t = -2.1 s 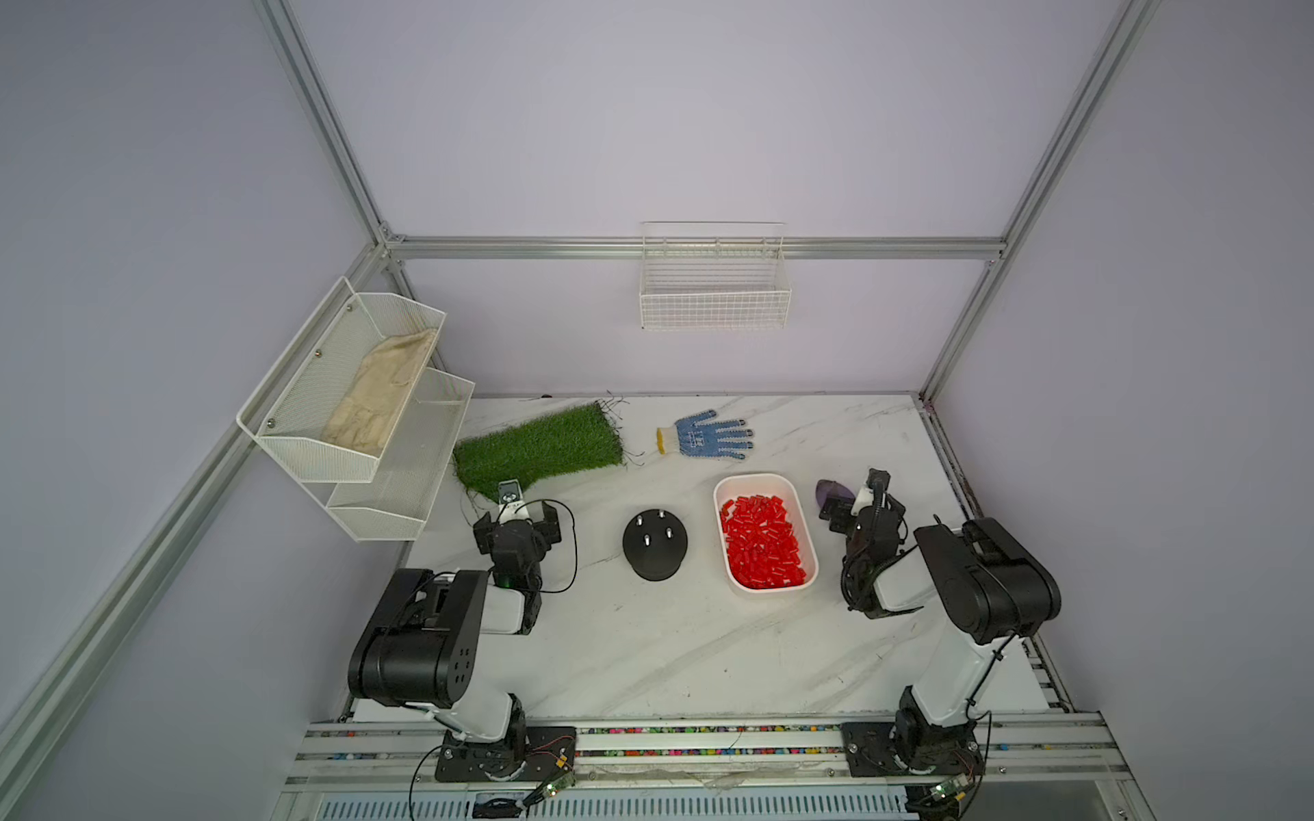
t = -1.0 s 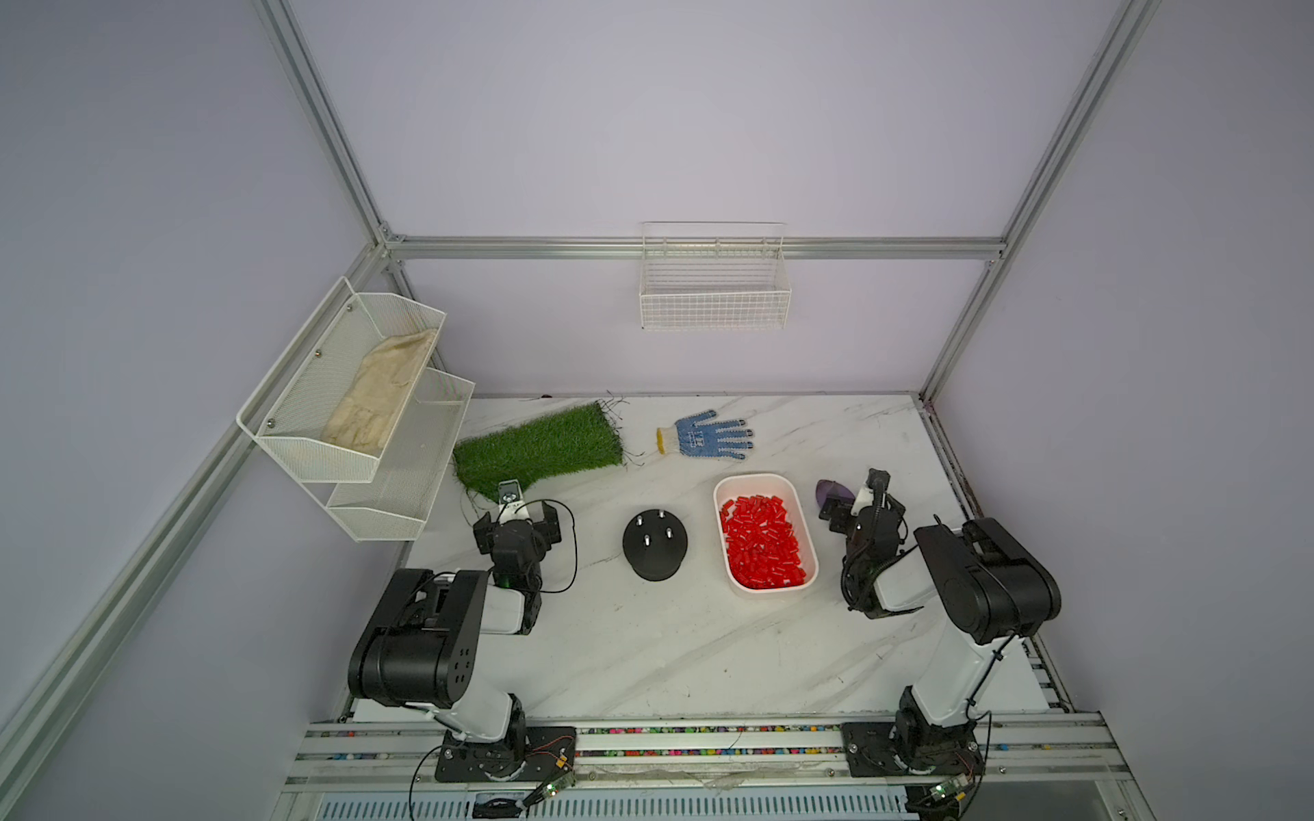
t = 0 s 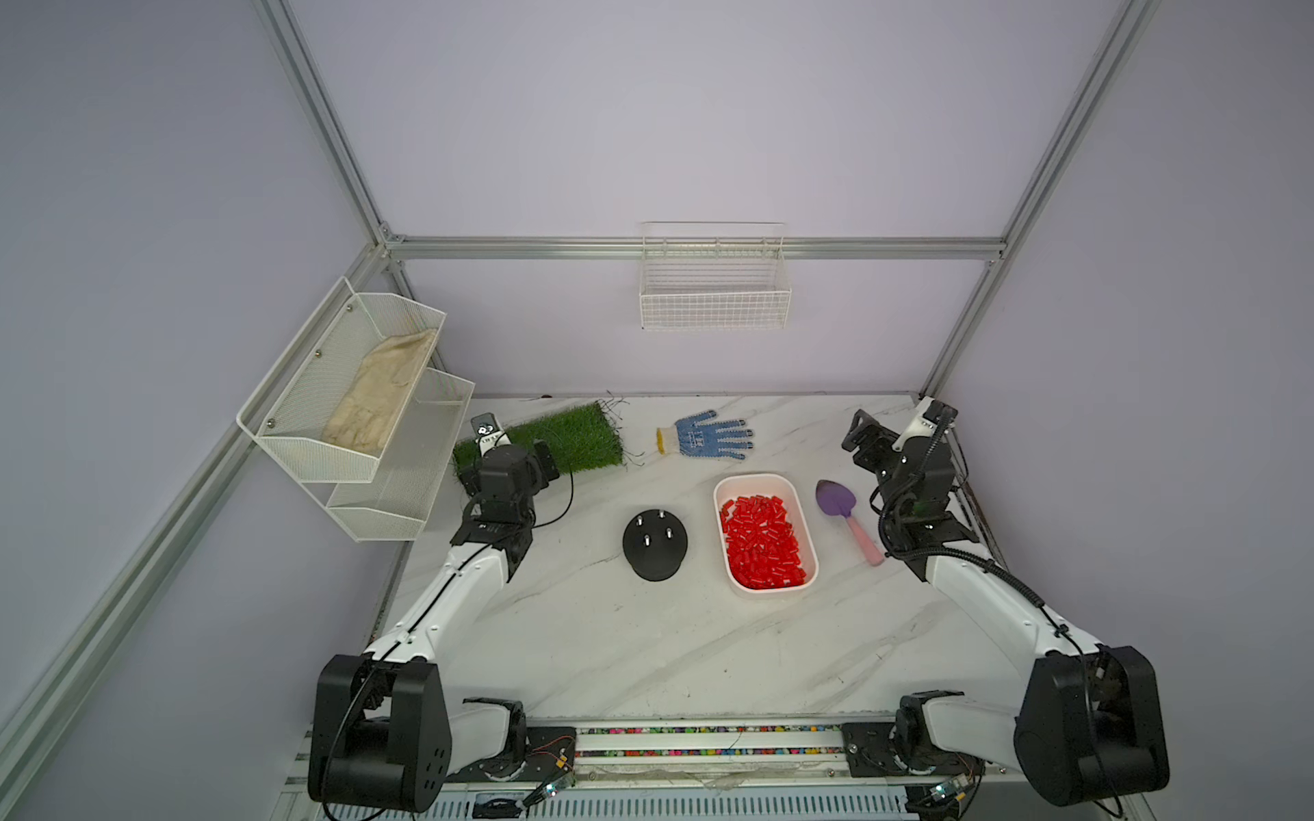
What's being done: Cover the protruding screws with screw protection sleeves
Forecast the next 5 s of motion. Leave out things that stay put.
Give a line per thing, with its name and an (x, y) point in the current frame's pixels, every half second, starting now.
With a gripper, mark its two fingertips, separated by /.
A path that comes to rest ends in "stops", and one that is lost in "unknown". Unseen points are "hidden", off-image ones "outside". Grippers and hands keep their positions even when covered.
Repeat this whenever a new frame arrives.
robot's left gripper: (484, 461)/(537, 443) (542, 490)/(583, 472) (604, 522)/(637, 510) (611, 526)/(644, 513) (612, 527)/(645, 513) (612, 527)/(645, 512) (612, 527)/(645, 512) (612, 527)/(645, 512) (612, 531)/(644, 516) (628, 501)/(657, 490) (654, 486)/(677, 480)
robot's right gripper: (860, 413)/(901, 434) (814, 445)/(832, 454) (762, 491)/(773, 493) (740, 510)/(752, 512) (732, 516)/(746, 517) (731, 519)/(744, 520) (731, 519)/(737, 519) (730, 524)/(742, 525) (736, 523)/(742, 523) (735, 489)/(741, 487) (723, 490)/(728, 486)

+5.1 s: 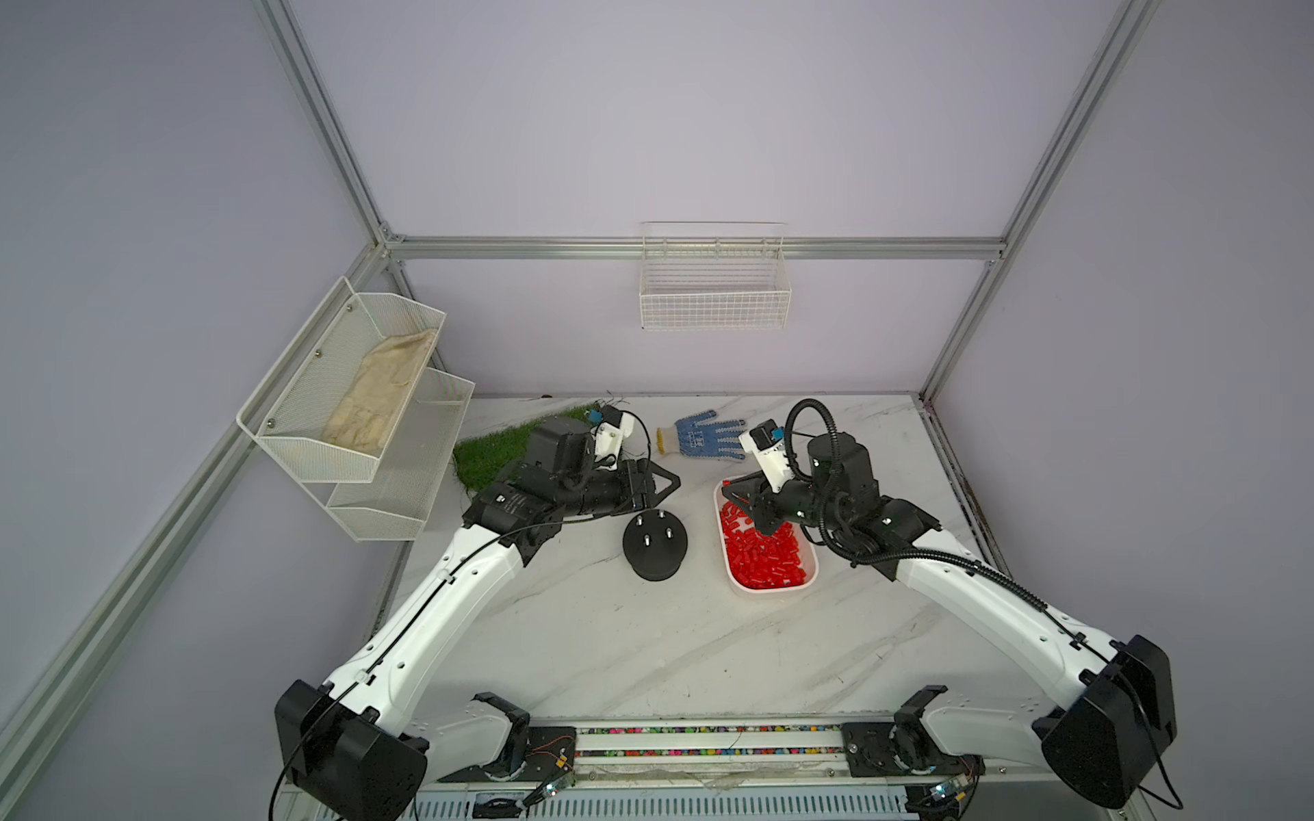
red screw protection sleeve: (743, 536) (743, 536) hidden hidden hidden hidden hidden hidden (731, 475) (717, 482) (717, 482)
robot's left gripper: (657, 488)/(679, 482) (665, 489)/(686, 483) (656, 499)/(679, 493) (656, 498)/(678, 492) (655, 498)/(678, 492) (654, 497)/(677, 491) (654, 498)/(677, 492) (653, 496)/(676, 490) (671, 476)/(690, 470) (692, 466)/(704, 460) (710, 478)/(720, 474)
robot's right gripper: (722, 491)/(727, 487) (724, 506)/(732, 503) (736, 528)/(749, 526) (736, 525)/(750, 523) (736, 525)/(750, 523) (739, 529)/(748, 527) (742, 526)/(746, 526) (746, 485)/(749, 484) (732, 485)/(734, 483) (723, 490)/(724, 488) (722, 484)/(723, 482)

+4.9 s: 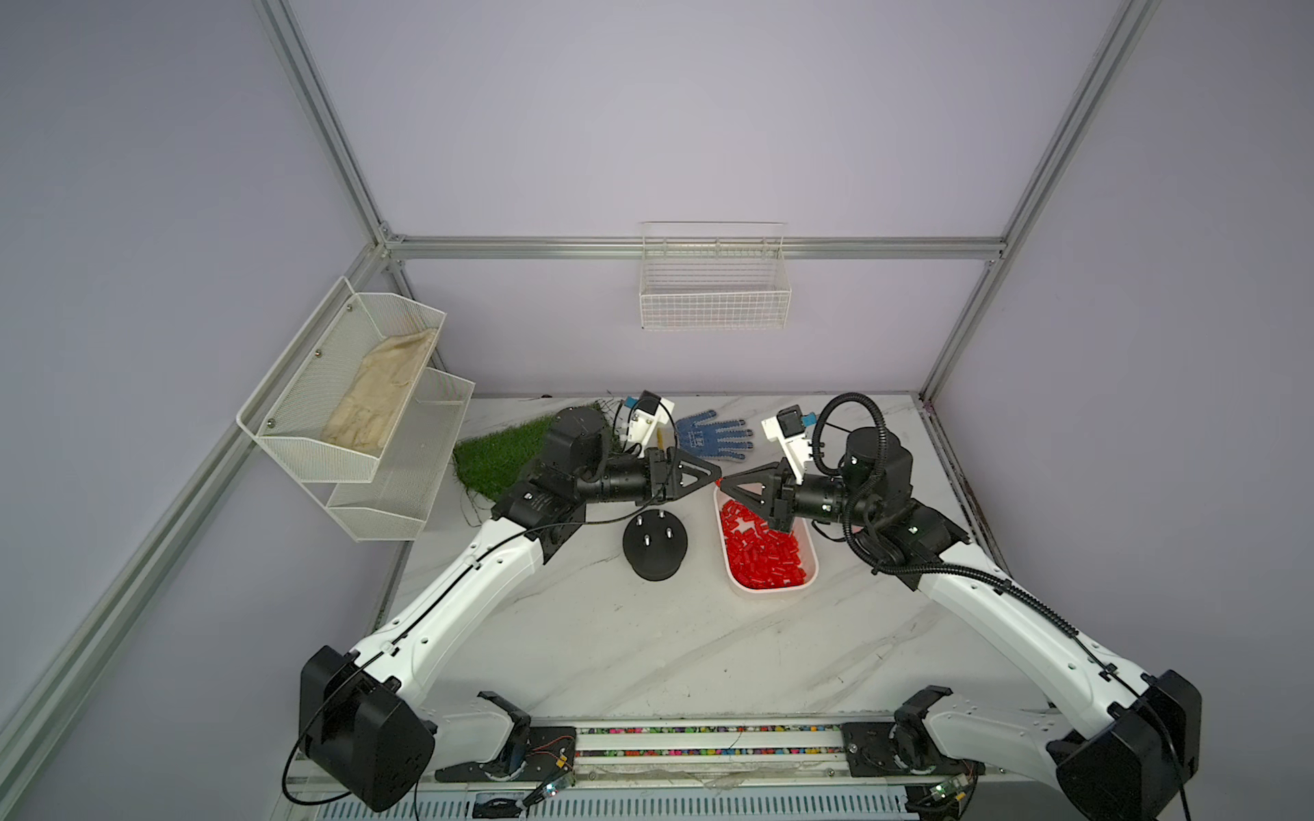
red screw protection sleeve: (717, 482) (718, 481) (720, 479) (707, 476) (686, 472) (690, 469) stops
robot's left gripper: (709, 478)/(720, 473) (713, 477)/(720, 473) (717, 474)/(717, 473) (702, 475)/(703, 475) (682, 466)/(682, 465) (684, 462)/(684, 461) stops
robot's right gripper: (722, 485)/(724, 483) (721, 487)/(723, 485) (720, 490)/(723, 484) (719, 472)/(740, 459) (720, 469)/(723, 472) (704, 470)/(705, 472) stops

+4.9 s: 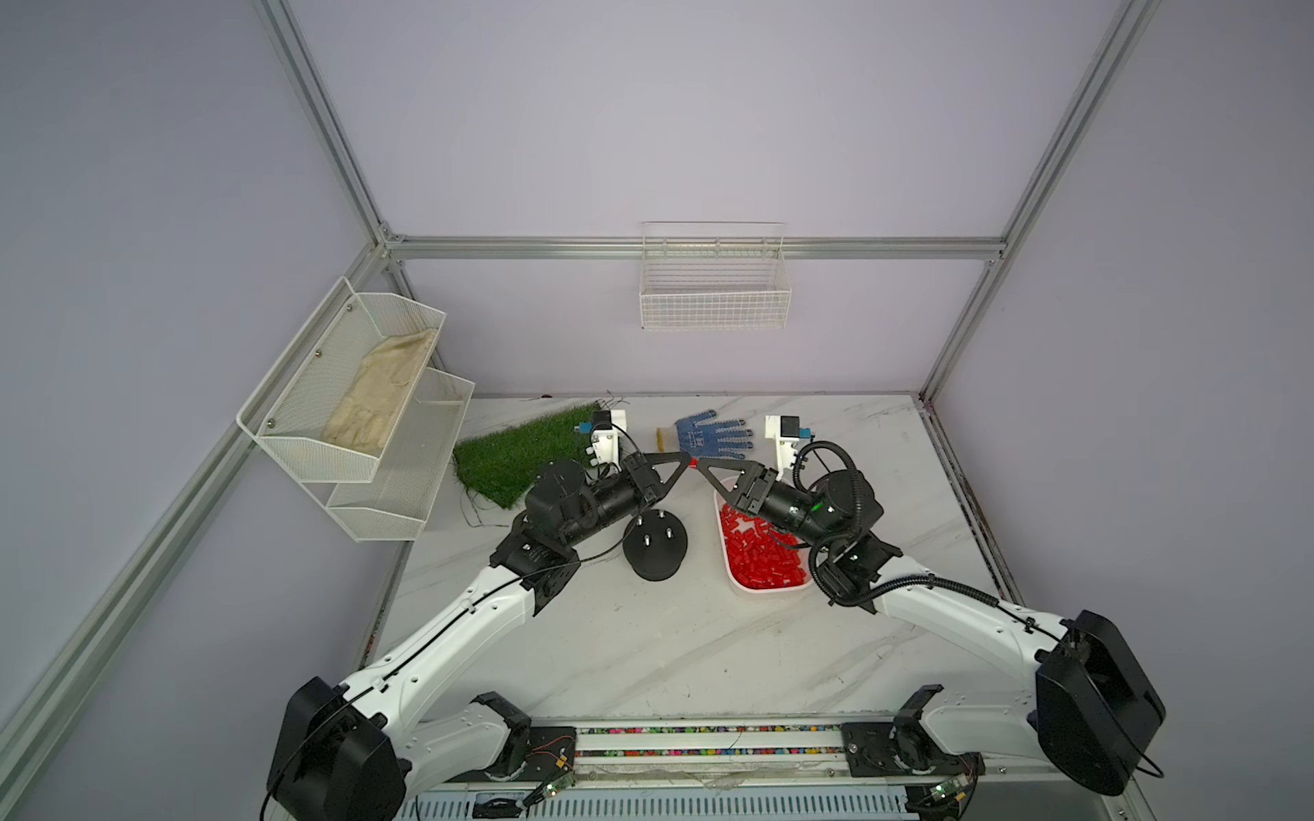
red screw protection sleeve: (694, 462) (694, 462) (690, 470) (687, 476) (684, 481) (682, 489) (675, 497) (666, 504) stops
robot's left gripper: (690, 458)/(690, 458) (690, 458)/(691, 458) (672, 463)/(681, 455) (673, 479)/(679, 474) (671, 476)/(678, 470) (608, 527)/(625, 515) (586, 548)/(608, 534) (581, 558)/(604, 544) stops
robot's right gripper: (699, 462)/(700, 464) (699, 462)/(700, 463) (697, 469)/(697, 469) (695, 477)/(696, 477) (692, 482)/(693, 482) (687, 487)/(688, 487) (681, 484)/(684, 484) (664, 500)/(666, 499) stops

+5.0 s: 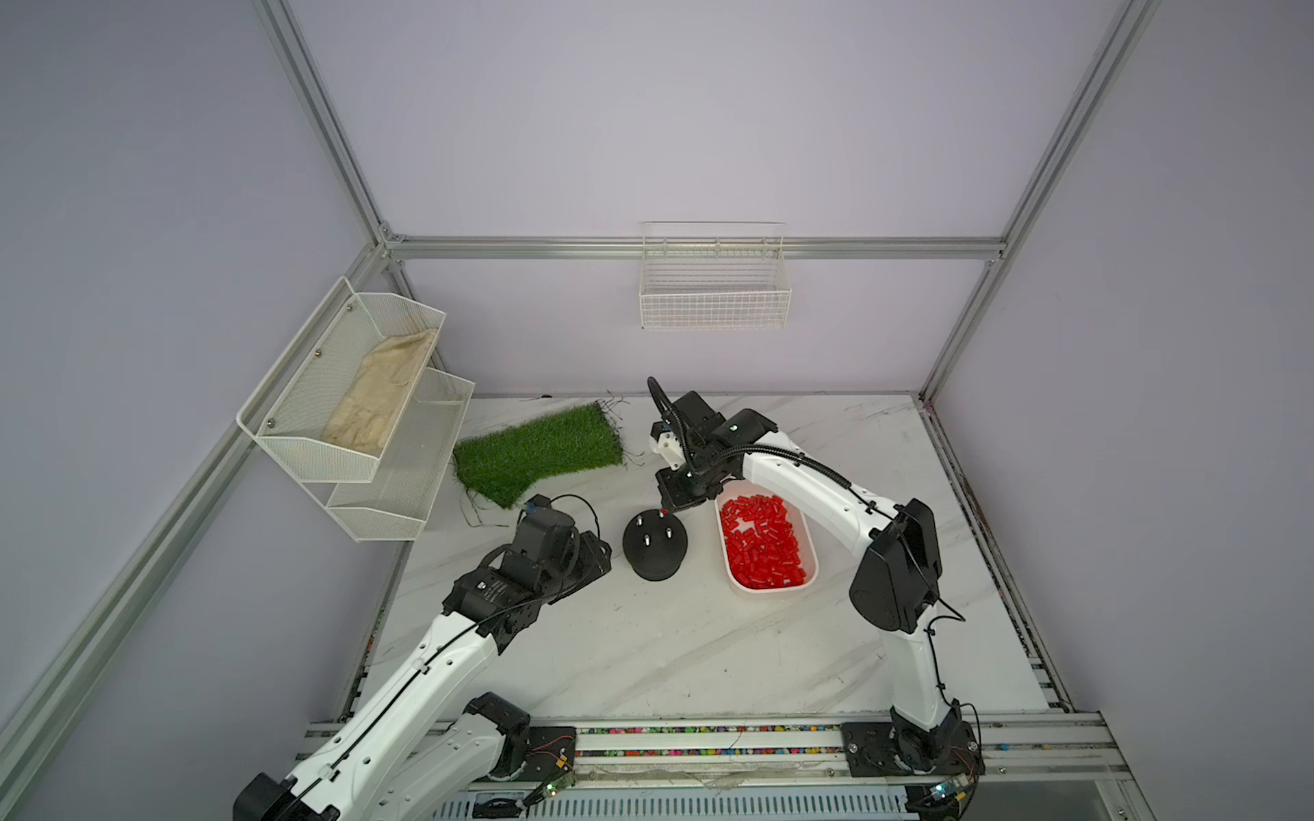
robot's right gripper: (662, 506)/(665, 505) (662, 505)/(664, 504) (660, 507)/(663, 506) (658, 508)/(661, 507) (657, 507)/(660, 505) (652, 506)/(656, 504) (649, 504)/(656, 501) (652, 506)/(655, 505) (651, 506)/(656, 504) (645, 489)/(653, 486) (680, 483)/(688, 481)

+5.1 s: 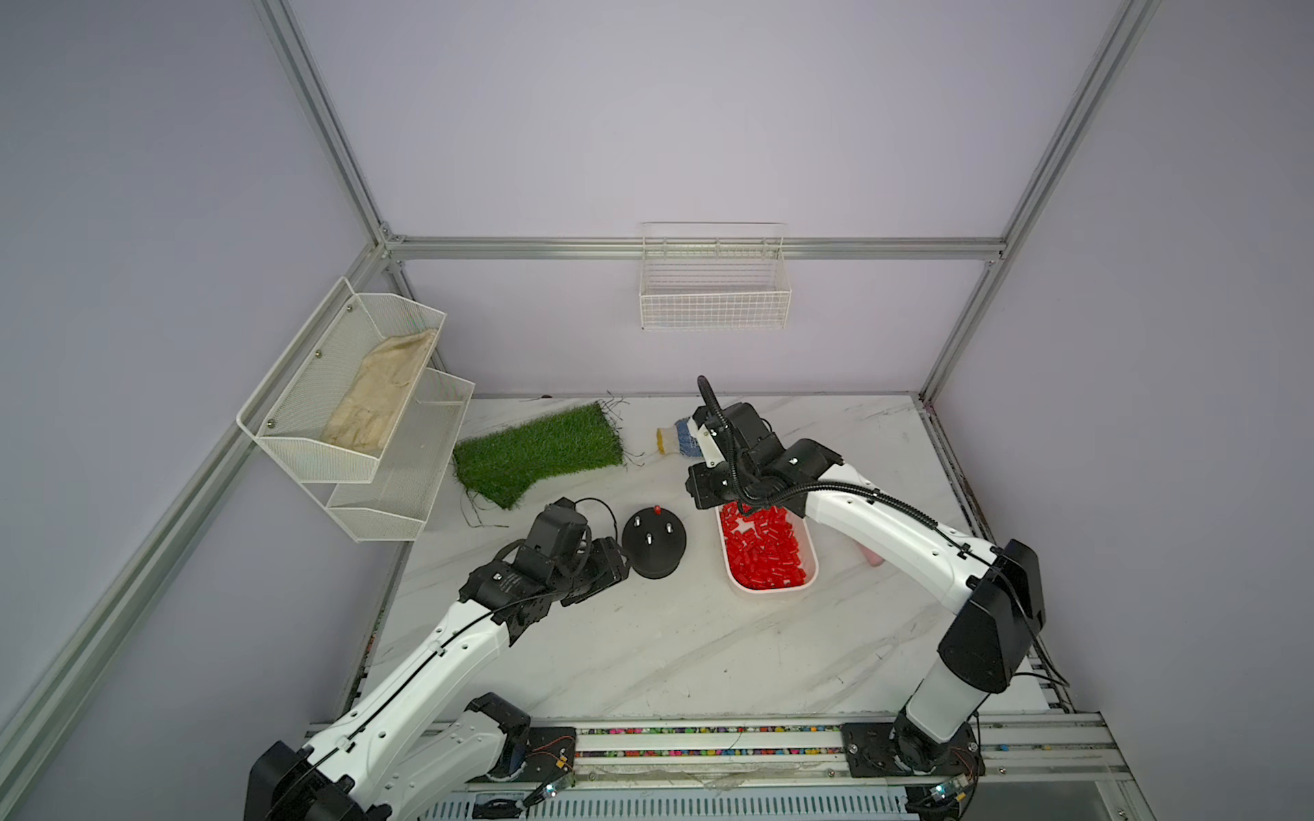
robot's left gripper: (607, 572)/(632, 558) (643, 558)/(670, 548) (658, 558)/(686, 550) stops
robot's right gripper: (688, 485)/(696, 483) (751, 490)/(761, 490) (760, 508)/(772, 509) (755, 528)/(769, 529) stops

